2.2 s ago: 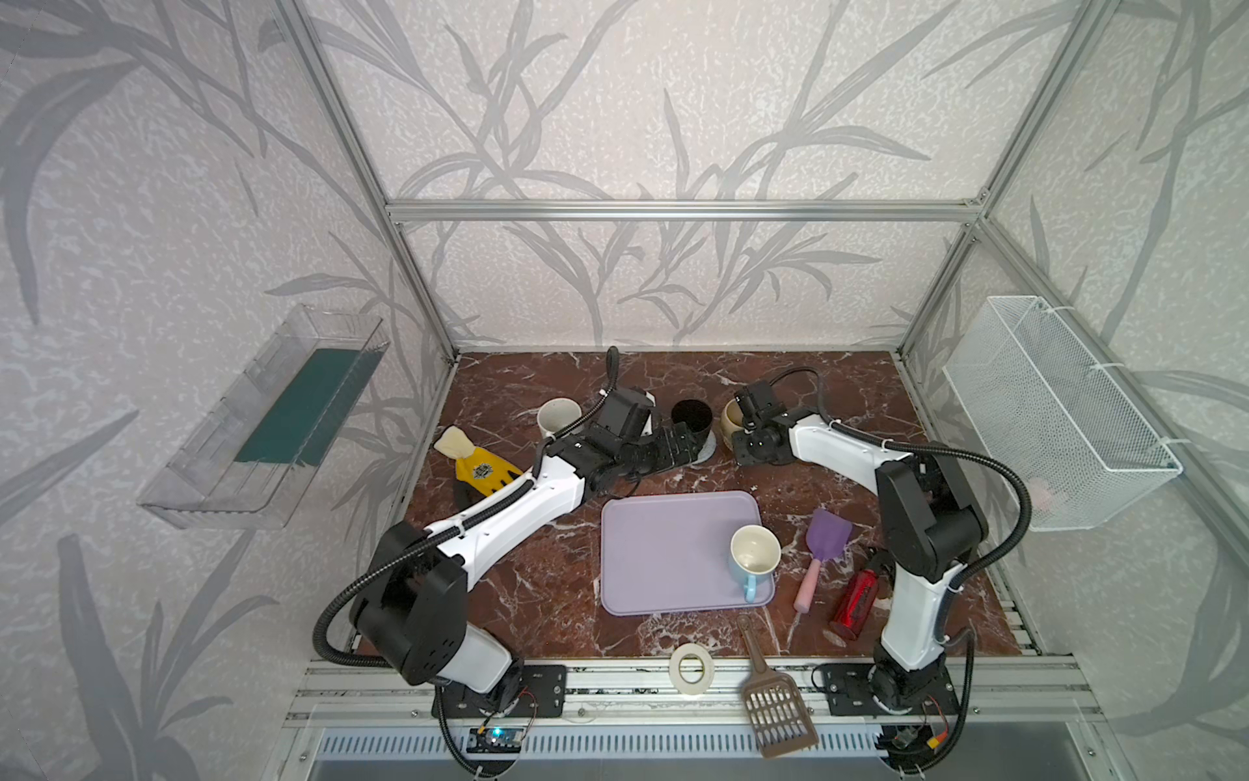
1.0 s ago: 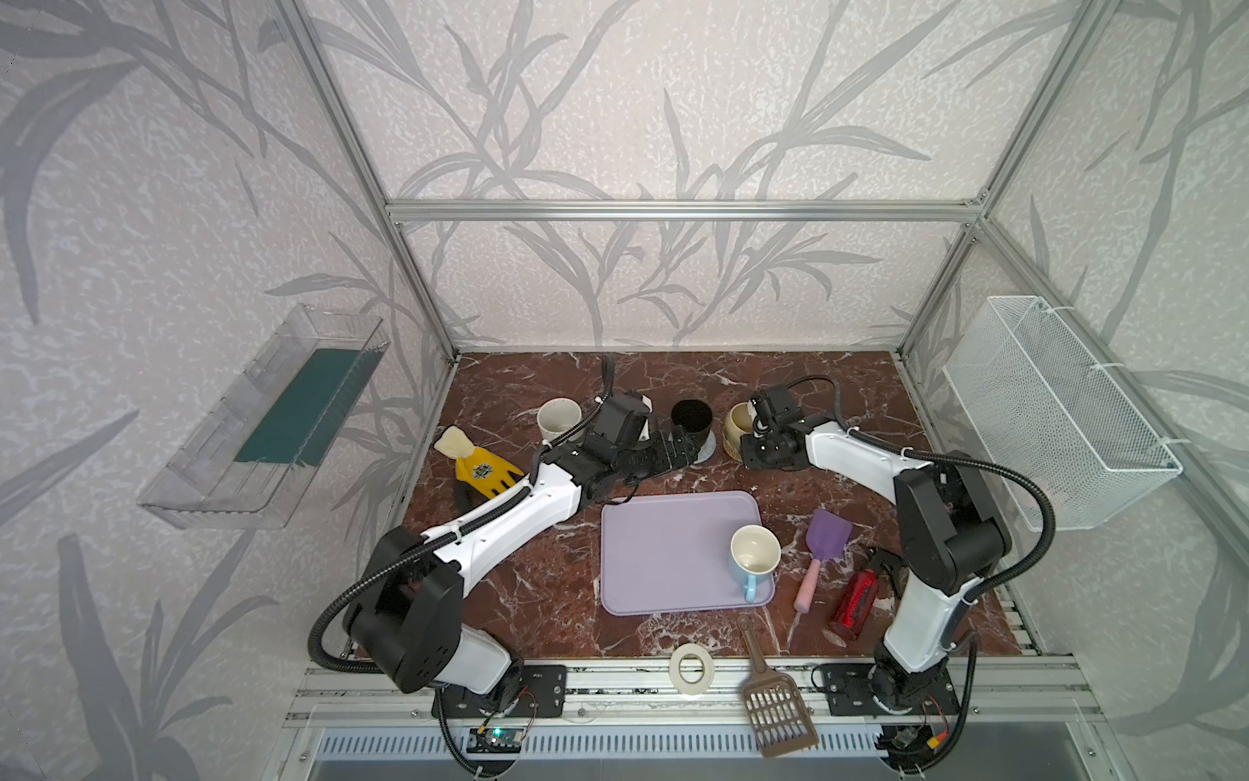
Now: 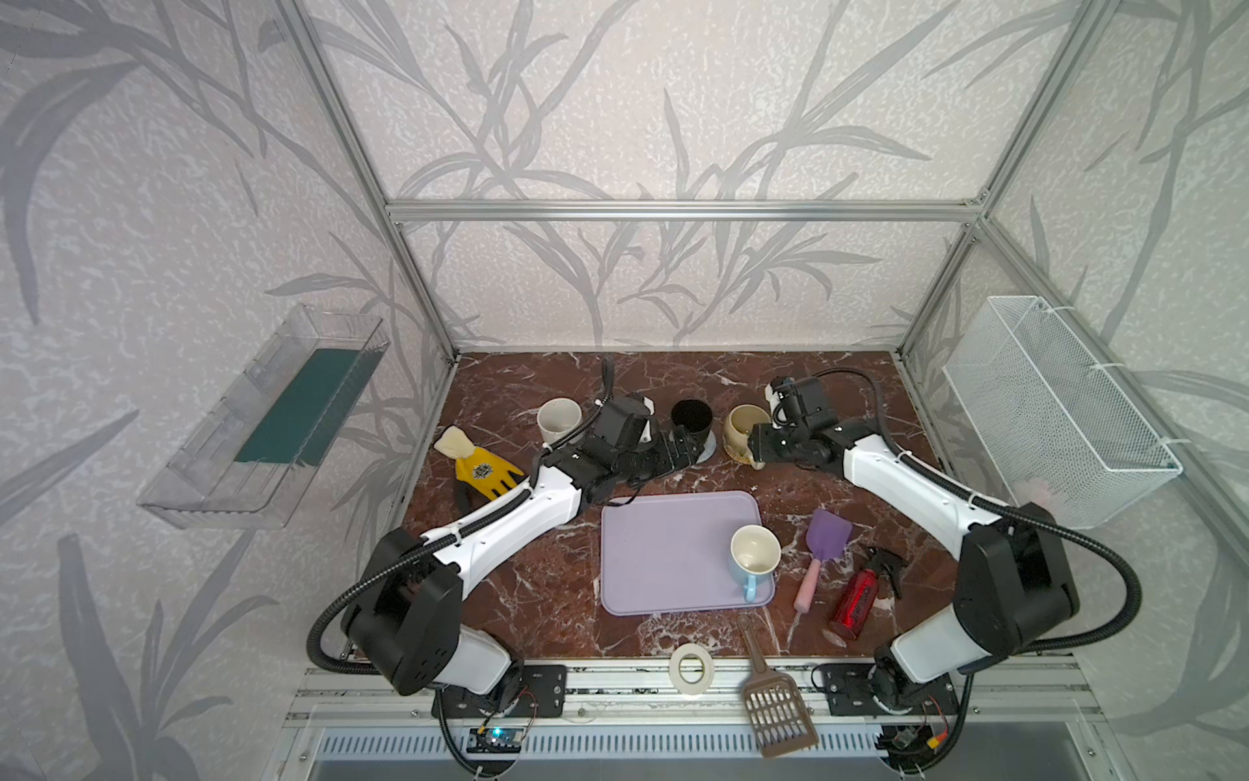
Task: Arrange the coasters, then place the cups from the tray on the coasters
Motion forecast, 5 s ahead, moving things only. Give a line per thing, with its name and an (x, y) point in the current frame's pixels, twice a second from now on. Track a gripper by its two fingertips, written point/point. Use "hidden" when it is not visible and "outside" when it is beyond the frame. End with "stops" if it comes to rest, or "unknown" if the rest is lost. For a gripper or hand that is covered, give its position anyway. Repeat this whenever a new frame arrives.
robot's left gripper: (665, 466)/(703, 448) (680, 481)/(720, 466) (688, 515)/(730, 503) (676, 543)/(718, 529) (675, 552)/(720, 539) (677, 555)/(722, 543) (677, 551)/(720, 536) stops
robot's right gripper: (748, 443)/(771, 443) (761, 478)/(808, 477) (755, 553)/(803, 542) (748, 595)/(797, 578) (742, 599)/(786, 583) (755, 590)/(782, 580) (757, 588)/(776, 581) (758, 591)/(771, 587) (761, 592)/(768, 589) (755, 582)/(763, 579) (756, 573)/(763, 570)

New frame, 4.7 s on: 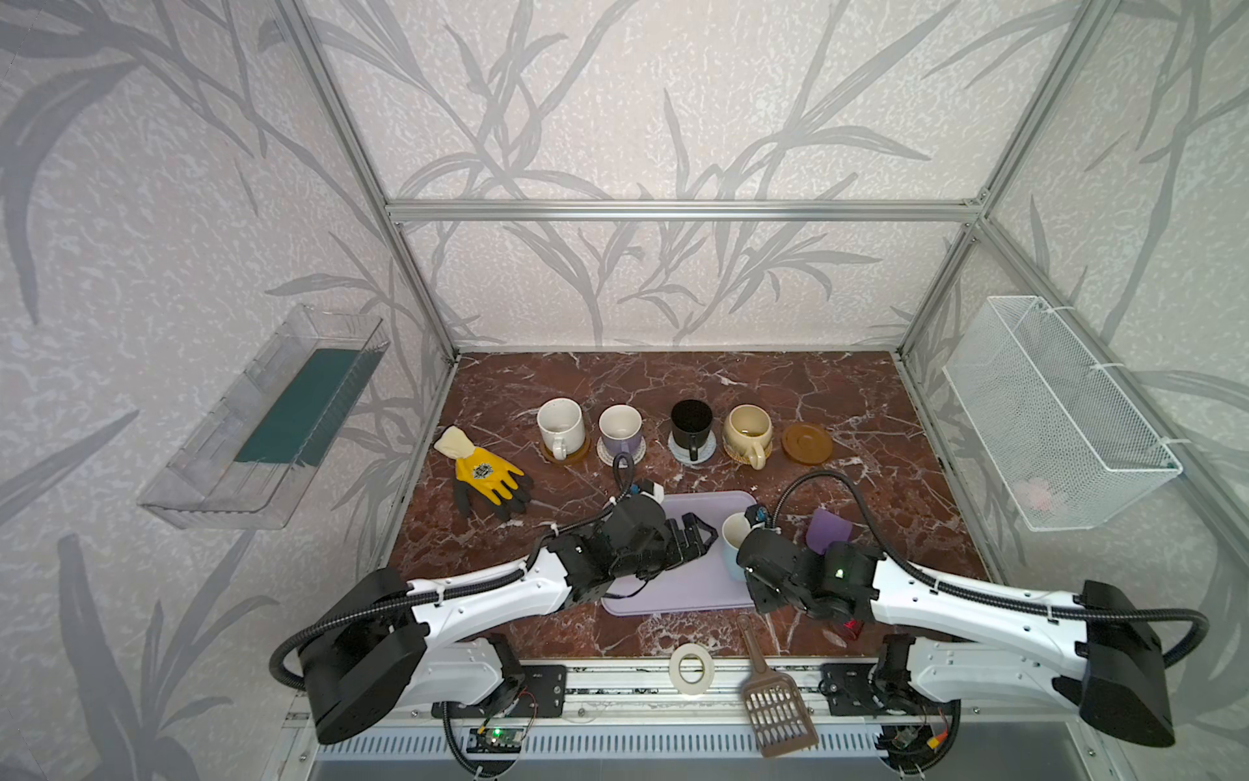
light blue mug: (746, 545) (744, 545) (747, 543) (749, 547) (747, 545) (743, 539) (738, 533) (744, 529) (773, 500) (807, 459) (813, 431)
robot's left gripper: (678, 554)/(716, 535) (676, 549)/(714, 531) (676, 549)/(714, 531) (674, 550)/(712, 532) (672, 549)/(710, 531) (670, 549)/(708, 531) (671, 538)/(709, 522) (677, 524)/(715, 508) (698, 499)/(737, 483) (726, 462)/(767, 447) (737, 443)/(779, 428)
robot's right gripper: (755, 576)/(763, 573) (756, 570)/(763, 567) (757, 567)/(764, 564) (757, 581)/(767, 578) (752, 579)/(765, 574) (752, 575)/(759, 572) (750, 562)/(757, 559) (757, 557)/(764, 555) (781, 527)/(788, 526) (816, 484)/(823, 485) (819, 442)/(826, 443)

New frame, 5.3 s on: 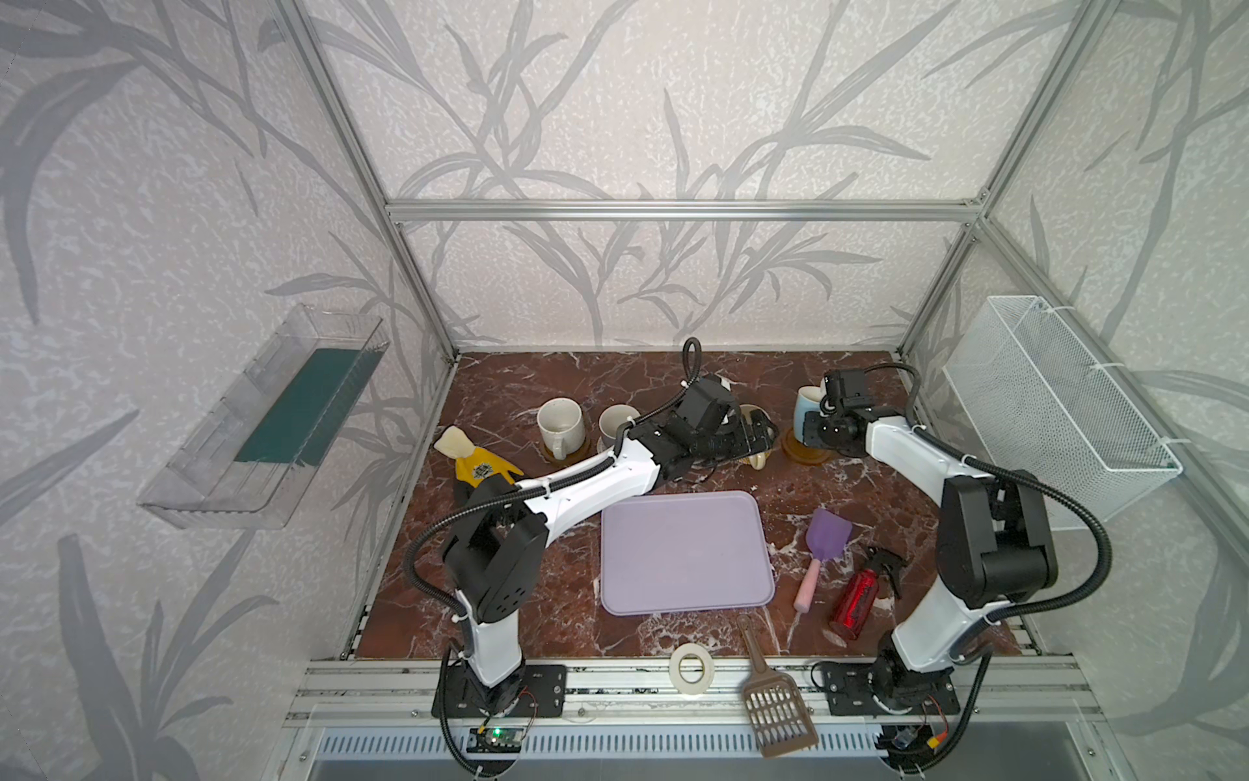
robot's left gripper: (736, 446)/(778, 432) (737, 450)/(779, 436) (739, 449)/(781, 434) (741, 448)/(782, 432) (739, 447)/(781, 431) (688, 448)/(734, 439) (597, 457)/(646, 452) (512, 461)/(565, 454) (493, 470)/(544, 464) (488, 463)/(538, 457) (491, 462)/(538, 455)
robot's right gripper: (813, 432)/(819, 433) (812, 431)/(818, 431) (812, 444)/(818, 445) (812, 452)/(818, 452) (806, 458)/(827, 460) (806, 434)/(855, 439) (816, 461)/(867, 464) (825, 478)/(871, 478) (821, 466)/(867, 464) (816, 459)/(863, 457) (809, 465)/(856, 463)

